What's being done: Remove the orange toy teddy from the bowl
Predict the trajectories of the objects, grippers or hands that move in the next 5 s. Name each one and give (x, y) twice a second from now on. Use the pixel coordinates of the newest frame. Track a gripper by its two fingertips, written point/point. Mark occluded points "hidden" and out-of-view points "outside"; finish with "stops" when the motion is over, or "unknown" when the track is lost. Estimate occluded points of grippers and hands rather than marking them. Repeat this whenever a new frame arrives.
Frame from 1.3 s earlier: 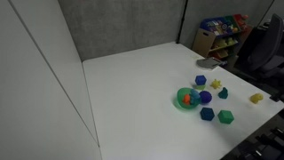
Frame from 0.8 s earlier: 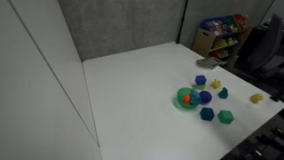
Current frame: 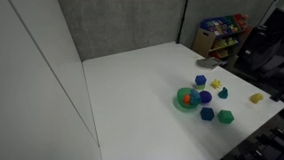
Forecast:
orange toy teddy: (187, 100) (187, 100) (187, 100) (187, 100) (187, 100) (187, 100) (187, 100) (186, 100) (187, 100) (186, 94) (182, 89)
gripper: (261, 55)/(247, 59) (233, 65)/(220, 68) (215, 78)/(202, 83) (207, 87)/(195, 91) (200, 92)/(188, 97) (196, 94)/(184, 98) (194, 97)/(182, 101) (193, 97)/(181, 101) (191, 98)/(186, 100) (190, 91)/(187, 92) (187, 84)/(184, 85)

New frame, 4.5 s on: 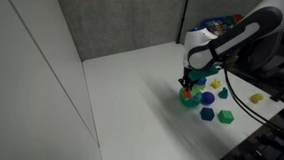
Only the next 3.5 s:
orange toy teddy: (186, 93) (181, 89) (177, 98) (173, 107) (172, 108) stops
gripper: (191, 90)/(187, 91) (187, 84)/(184, 85) (181, 94)/(178, 96) (178, 104)/(175, 105) (179, 100)/(172, 104) (184, 82)/(172, 88) (201, 64)/(187, 68) (223, 57)/(210, 61)

